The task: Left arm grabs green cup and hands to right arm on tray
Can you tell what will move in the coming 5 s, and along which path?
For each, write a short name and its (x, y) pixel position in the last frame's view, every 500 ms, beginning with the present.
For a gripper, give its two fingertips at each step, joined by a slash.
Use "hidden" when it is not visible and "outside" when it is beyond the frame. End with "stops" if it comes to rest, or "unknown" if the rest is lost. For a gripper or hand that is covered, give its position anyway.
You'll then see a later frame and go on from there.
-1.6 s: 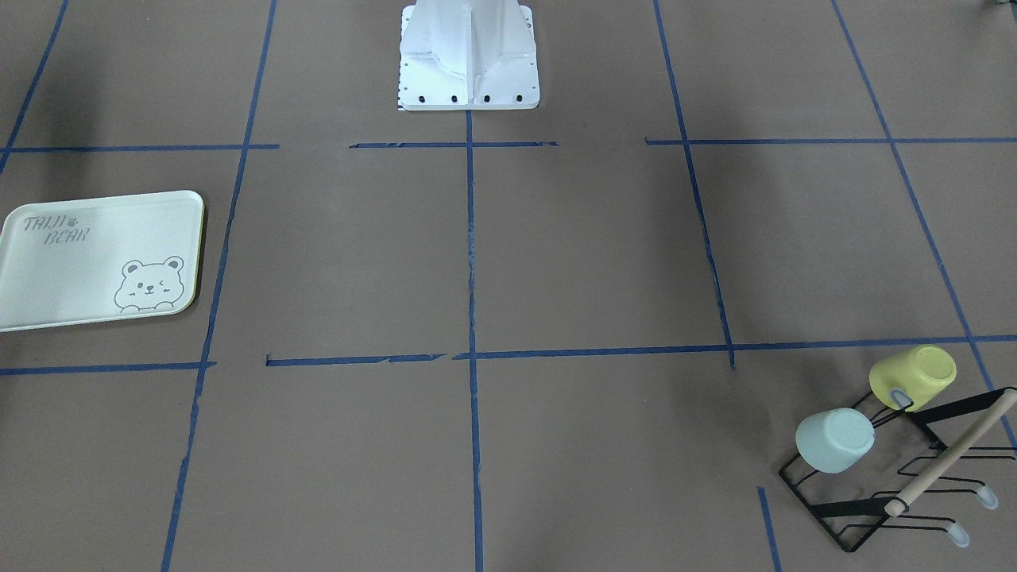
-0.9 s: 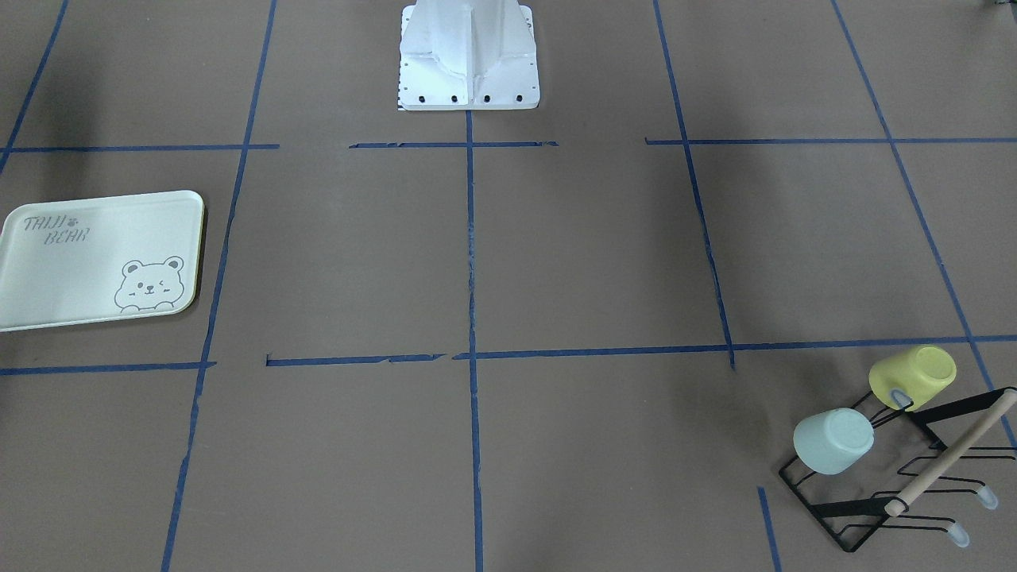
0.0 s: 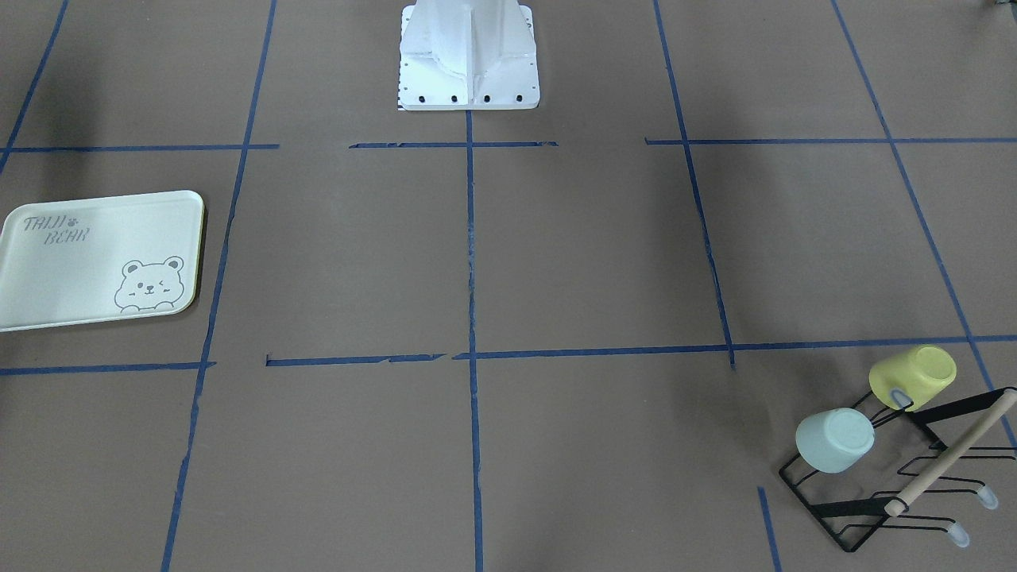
pale green cup: (834, 440) (834, 440) (834, 440) (834, 440) (834, 440) (834, 440) (837, 437) (841, 429) (797, 353) (735, 272) (635, 185)
robot's left gripper: outside (1012, 193)/(958, 180) (944, 252)/(880, 252) (905, 360)/(833, 372) (897, 431)/(825, 445) (886, 432)/(817, 446) (875, 429)/(812, 442) (866, 420)/(816, 430) (883, 326)/(826, 335) (753, 257)/(703, 264) (579, 181)/(540, 180)
robot's right gripper: outside outside outside outside outside outside outside outside outside (43, 173)/outside (196, 147)/(151, 170)

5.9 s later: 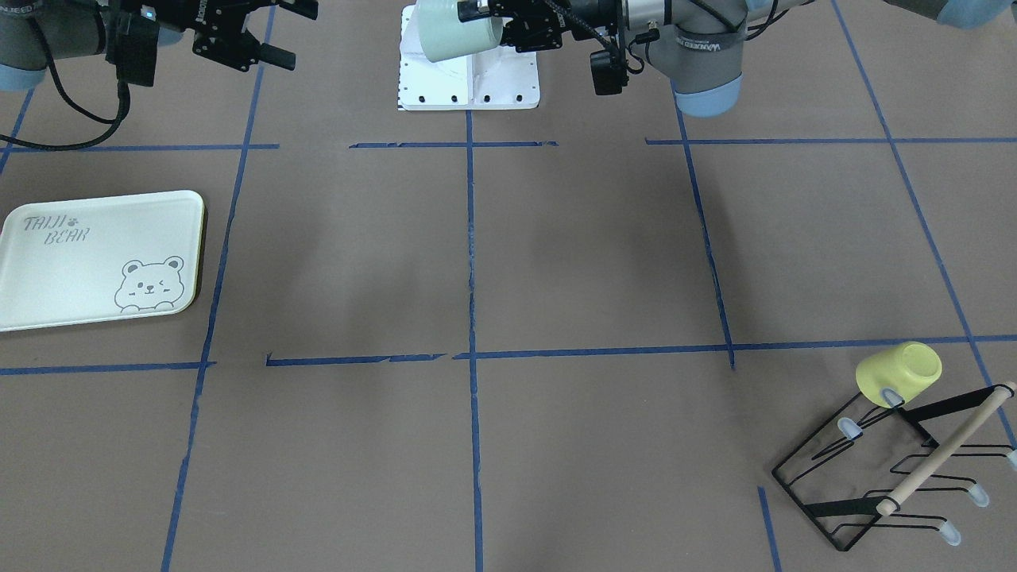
pale green cup: (456, 30) hidden hidden hidden hidden hidden (426, 1) (392, 4) (358, 8) (234, 114) (104, 226)
robot's left gripper: (473, 38)/(459, 13) (459, 2)/outside outside outside outside outside outside outside (454, 21)/outside (479, 99)/(469, 65) (535, 195)/(497, 178)
robot's right gripper: (324, 11)/(302, 60) outside outside outside outside outside outside outside outside (200, 105)/(200, 106) (89, 226)/(88, 226)

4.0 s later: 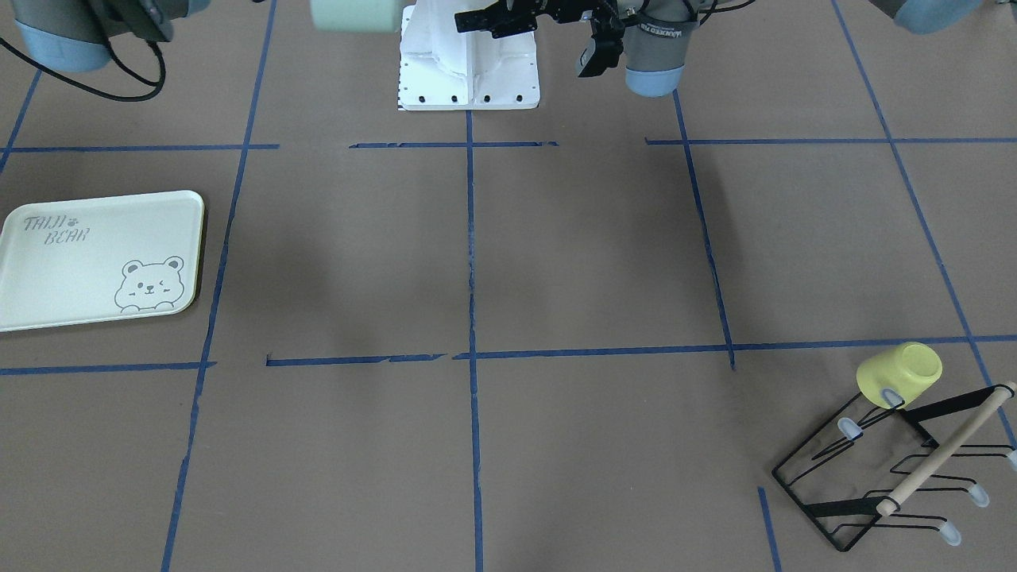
pale green cup: (356, 8) (226, 120) (97, 233) (59, 265) (62, 263) (65, 261) stops
robot's left gripper: (455, 24)/outside (481, 105)/(470, 72) (540, 199)/(500, 183) (618, 249)/(567, 245) (661, 257)/(607, 259) (670, 258)/(614, 261) (670, 257)/(614, 260) (673, 256)/(616, 259) (749, 250)/(688, 248) (923, 232)/(854, 220) outside/(980, 184)
robot's right gripper: outside (193, 115)/(193, 116) (84, 230)/(83, 230) (50, 239)/(48, 240) (75, 249)/(73, 250) (80, 252)/(78, 253) (85, 251)/(80, 252) (89, 233)/(38, 244) outside outside outside

